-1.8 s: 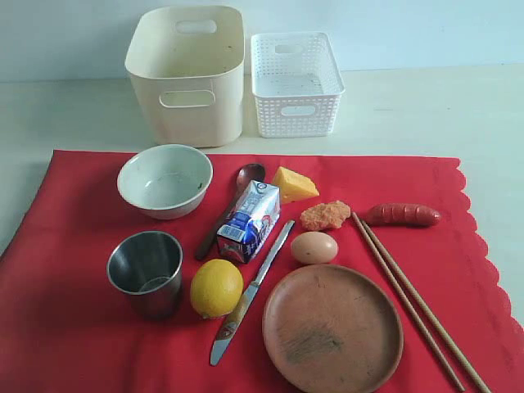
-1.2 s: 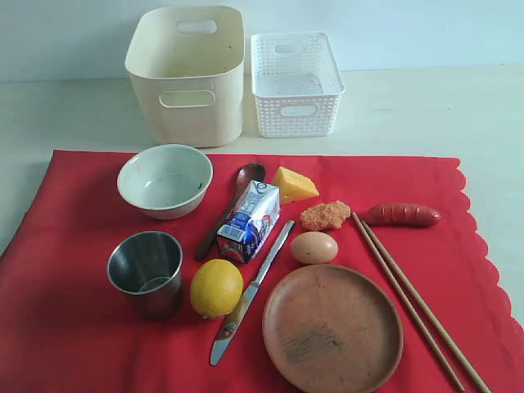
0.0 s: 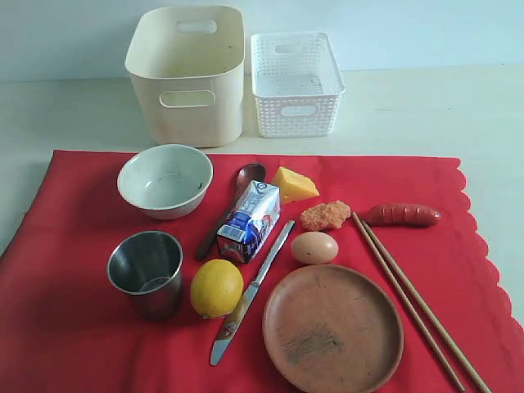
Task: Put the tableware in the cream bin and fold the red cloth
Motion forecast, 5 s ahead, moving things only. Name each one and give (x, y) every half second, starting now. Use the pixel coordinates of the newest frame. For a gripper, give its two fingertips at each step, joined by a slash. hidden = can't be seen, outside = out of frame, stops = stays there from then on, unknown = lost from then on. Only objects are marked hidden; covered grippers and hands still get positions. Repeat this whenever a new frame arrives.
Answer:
red sausage: (401, 214) (401, 214) (401, 214) (401, 214) (401, 214) (399, 117) (396, 20) (316, 55) (305, 93) (312, 97) (312, 97)
robot's right gripper: outside outside (463, 122)/(464, 122) (390, 202)/(413, 188) (379, 230)/(407, 198) (392, 204)/(407, 188) (369, 15)/(395, 9) (288, 52)/(307, 49) (272, 64)/(313, 63) outside (330, 80)/(330, 80)

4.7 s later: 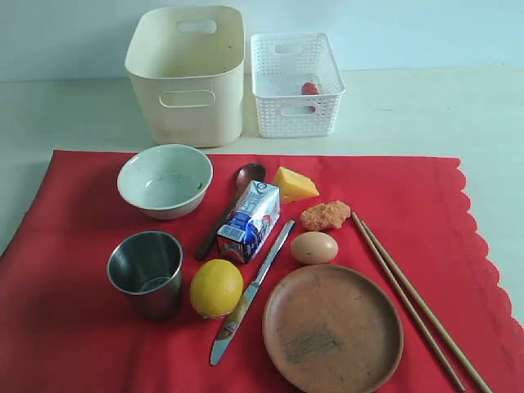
yellow cheese wedge: (294, 185) (294, 185) (294, 185) (294, 185) (291, 178) (289, 164) (290, 99) (295, 28) (297, 45) (304, 81) (280, 103)
robot's right gripper: outside (319, 116)/(319, 116) (302, 164)/(311, 144) (288, 191)/(293, 153) (287, 198)/(289, 174) (288, 190)/(291, 167) (285, 118)/(296, 95) (283, 31)/(306, 14) (280, 48)/(302, 36) (290, 62)/(313, 53) (262, 56)/(303, 41)

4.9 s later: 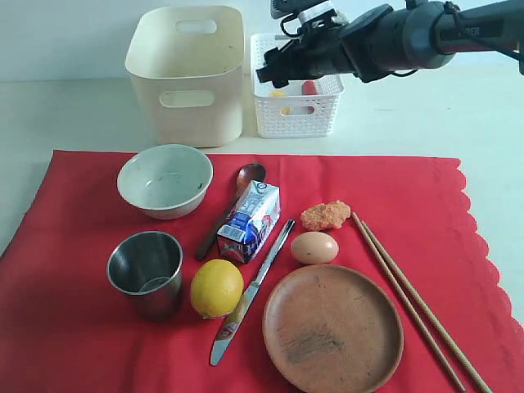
fried chicken nugget: (325, 215) (325, 215) (325, 215) (325, 215) (325, 215) (325, 215) (325, 215) (323, 200) (321, 164) (309, 68) (302, 50)
robot's right gripper: (267, 69)/(307, 54) (270, 43)/(308, 20) (318, 123)/(348, 98) (328, 172)/(353, 143) (310, 208)/(335, 180) (320, 220)/(337, 183) (317, 230)/(334, 193) (318, 224)/(330, 198) (321, 184)/(331, 164) (308, 67)/(327, 49) (296, 57)/(316, 46)

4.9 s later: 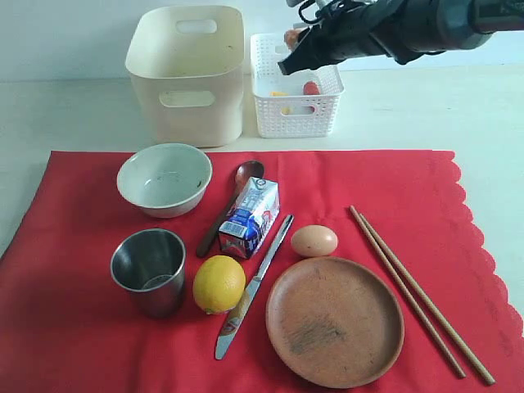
fried chicken nugget: (303, 43) (300, 80) (298, 110) stops
robot's right gripper: (296, 52)/(316, 40) (297, 64)/(322, 51) (277, 76)/(313, 57) (289, 78)/(309, 67) (348, 159)/(359, 154) (329, 220)/(339, 216) (309, 230)/(341, 210) (297, 258)/(328, 227) (304, 245)/(334, 212) (295, 250)/(323, 220) (303, 236)/(323, 215)

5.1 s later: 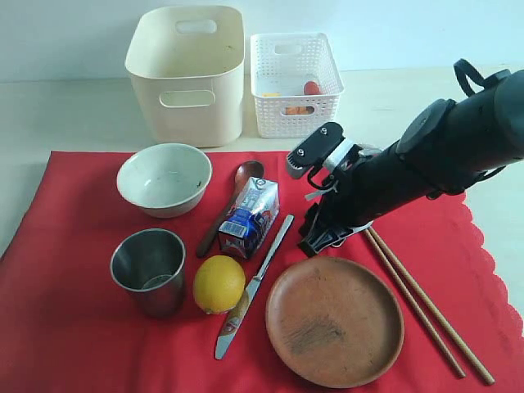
brown egg: hidden hidden hidden hidden (308, 82) (304, 103) (303, 111) hidden hidden hidden (303, 111)
robot's right gripper: (303, 236)/(323, 215) (298, 171)/(321, 151) (281, 51)/(308, 31) (279, 59)/(304, 43) (283, 63)/(309, 48) (277, 65)/(315, 43) (304, 17)/outside (286, 79)/(287, 79) (181, 303)/(196, 230) (198, 317)/(207, 247) (206, 322)/(214, 266)

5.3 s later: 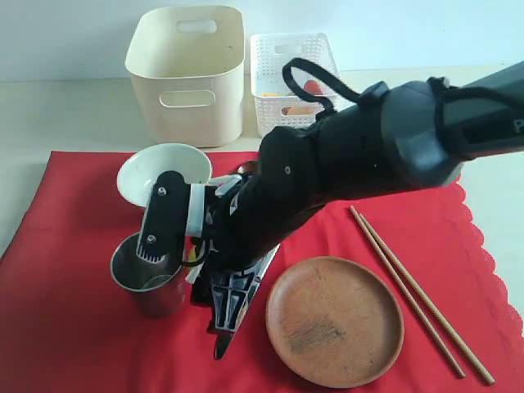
yellow lemon: (214, 264) (223, 179) (283, 70) hidden (314, 79) (307, 95) stops
robot's right gripper: (197, 303)/(206, 246) (199, 225)/(212, 167) (275, 77)/(309, 35) (289, 59)/(325, 46) (288, 65)/(324, 54) (281, 46)/(327, 30) (336, 12)/(338, 11) (332, 58)/(332, 58) (279, 160)/(279, 160) (248, 212)/(244, 159) (264, 233)/(245, 180)

